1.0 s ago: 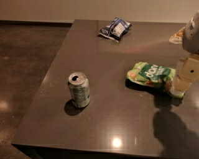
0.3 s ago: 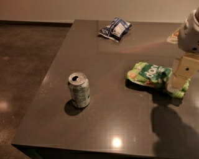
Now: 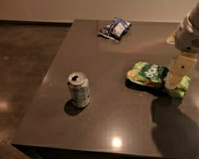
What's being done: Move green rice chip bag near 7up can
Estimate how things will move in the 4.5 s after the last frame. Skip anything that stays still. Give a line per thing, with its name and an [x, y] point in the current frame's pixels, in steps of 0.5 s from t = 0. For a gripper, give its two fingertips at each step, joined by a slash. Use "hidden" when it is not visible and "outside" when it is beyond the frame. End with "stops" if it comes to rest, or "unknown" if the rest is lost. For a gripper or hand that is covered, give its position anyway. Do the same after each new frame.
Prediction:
green rice chip bag: [159, 79] [159, 79] [159, 79] [159, 79] [159, 78] [155, 78] [146, 76] [136, 78] [126, 84] [122, 87]
robot gripper: [168, 88]/[167, 42] [167, 88]/[167, 45] [166, 89]/[166, 51] [164, 90]/[163, 61] [162, 86]/[161, 70] [158, 82]/[157, 74] [149, 80]/[149, 72] [140, 80]/[140, 72] [132, 86]/[131, 78] [127, 89]/[126, 81]

